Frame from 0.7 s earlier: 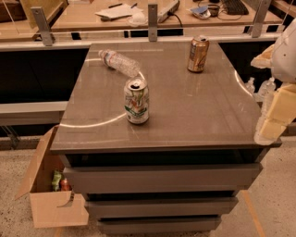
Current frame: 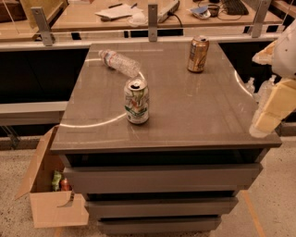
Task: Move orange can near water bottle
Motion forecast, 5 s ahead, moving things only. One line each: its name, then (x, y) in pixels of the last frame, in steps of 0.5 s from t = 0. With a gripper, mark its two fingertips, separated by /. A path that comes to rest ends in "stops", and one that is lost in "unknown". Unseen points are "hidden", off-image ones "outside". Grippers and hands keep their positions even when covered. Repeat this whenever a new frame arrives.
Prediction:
robot gripper: (255, 133)/(254, 59) (245, 112)/(258, 50) (234, 92)/(260, 45) (226, 81)/(257, 47) (221, 76)/(254, 48) (218, 76)/(252, 50) (212, 75)/(245, 50) (204, 73)/(236, 49) (197, 72)/(228, 48) (189, 71)/(220, 47) (186, 68)/(212, 48)

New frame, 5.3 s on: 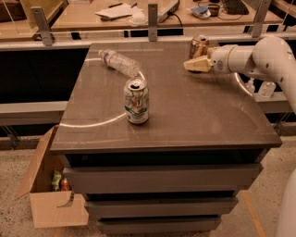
orange can: (198, 54) (191, 52) (183, 48) (170, 48) (162, 51) (156, 53) (152, 56) stops
robot gripper: (185, 65)/(205, 50) (183, 61)/(196, 50) (175, 56)/(186, 46) (163, 57)/(173, 47) (156, 59)/(166, 49) (150, 61)/(160, 51) (145, 63)/(155, 53) (146, 64)/(156, 54) (144, 70)/(160, 54) (161, 68)/(185, 47) (179, 67)/(210, 40)

